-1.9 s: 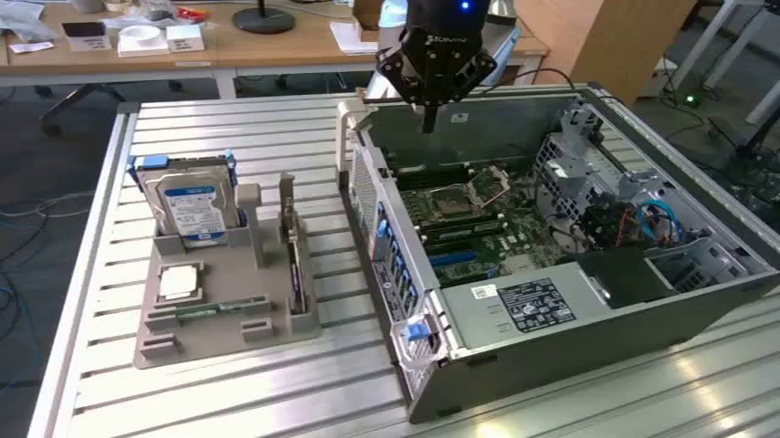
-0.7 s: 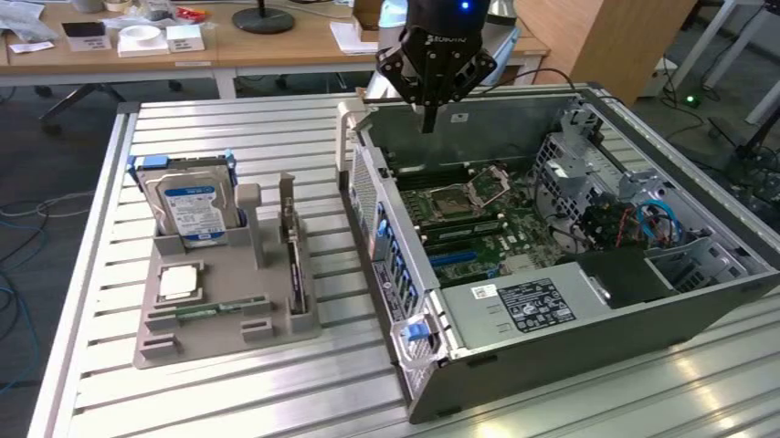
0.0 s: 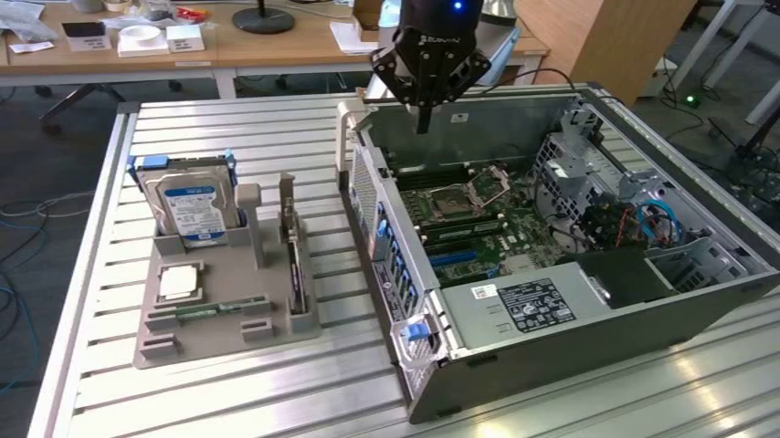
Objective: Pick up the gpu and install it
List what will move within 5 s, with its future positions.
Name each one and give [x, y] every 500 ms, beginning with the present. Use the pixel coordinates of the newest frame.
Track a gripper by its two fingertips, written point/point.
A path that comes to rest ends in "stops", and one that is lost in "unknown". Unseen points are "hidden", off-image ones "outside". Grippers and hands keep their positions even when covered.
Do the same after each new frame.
gripper: [419, 129]/[419, 129] [410, 130]/[410, 130] [400, 131]/[400, 131] [387, 132]/[386, 132] [372, 134]/[372, 134] [361, 135]/[360, 135] [350, 136]/[349, 136] [342, 136]/[342, 136] [339, 137]/[339, 137] [335, 137]/[335, 137] [324, 138]/[324, 138]

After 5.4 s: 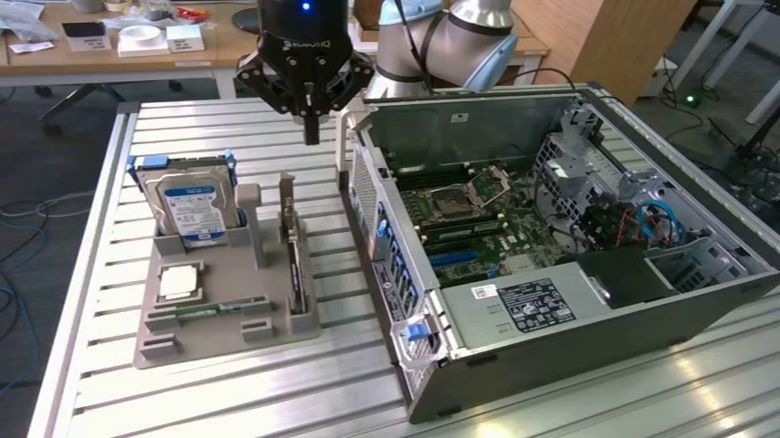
gripper: [314, 140]/[314, 140] [301, 141]/[301, 141] [291, 143]/[291, 143] [284, 144]/[284, 144] [281, 144]/[281, 144] [280, 144]/[280, 144] [277, 145]/[277, 145] [273, 145]/[273, 145] stops

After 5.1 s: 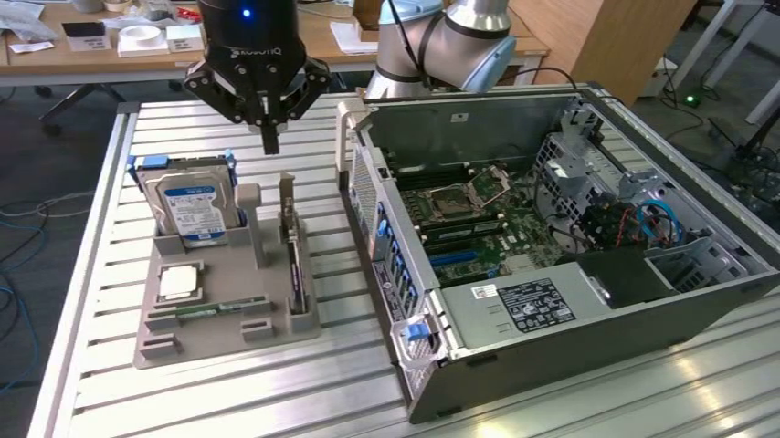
gripper: [271, 149]/[271, 149] [272, 153]/[272, 153] [273, 158]/[273, 158] [274, 164]/[273, 164] [275, 171]/[274, 171] [276, 178]/[276, 178] [277, 183]/[276, 183] [277, 183]/[276, 183] [277, 183]/[276, 183] [277, 183]/[276, 183] [285, 183]/[268, 184]

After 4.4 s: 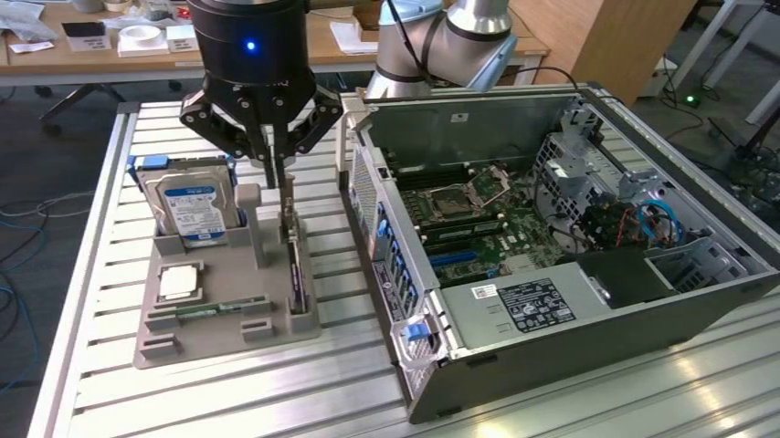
gripper: [277, 183]/[276, 183] [284, 183]/[269, 184] [293, 181]/[260, 184] [293, 185]/[260, 187] [294, 191]/[261, 194] [295, 198]/[262, 200] [296, 204]/[264, 207] [297, 210]/[266, 213] [297, 216]/[267, 218] [298, 221]/[268, 224] [299, 227]/[269, 229]

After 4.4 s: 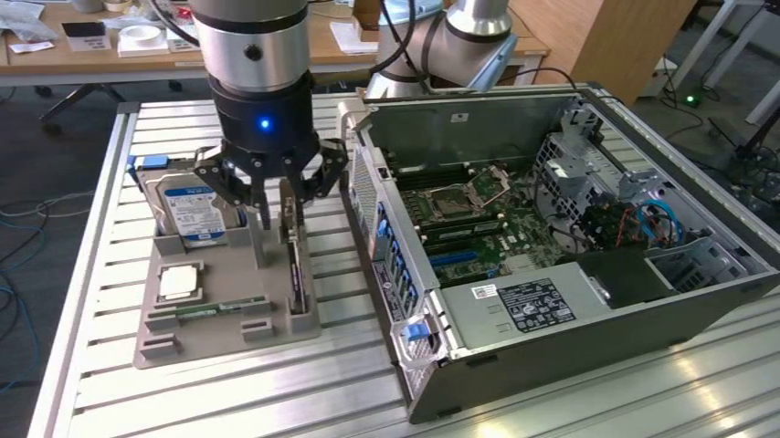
gripper: [298, 220]/[268, 223] [299, 226]/[269, 228] [299, 230]/[270, 233] [299, 234]/[270, 237] [299, 238]/[271, 241] [300, 240]/[271, 243] [300, 240]/[271, 243] [301, 240]/[273, 242] [305, 240]/[277, 243] stops

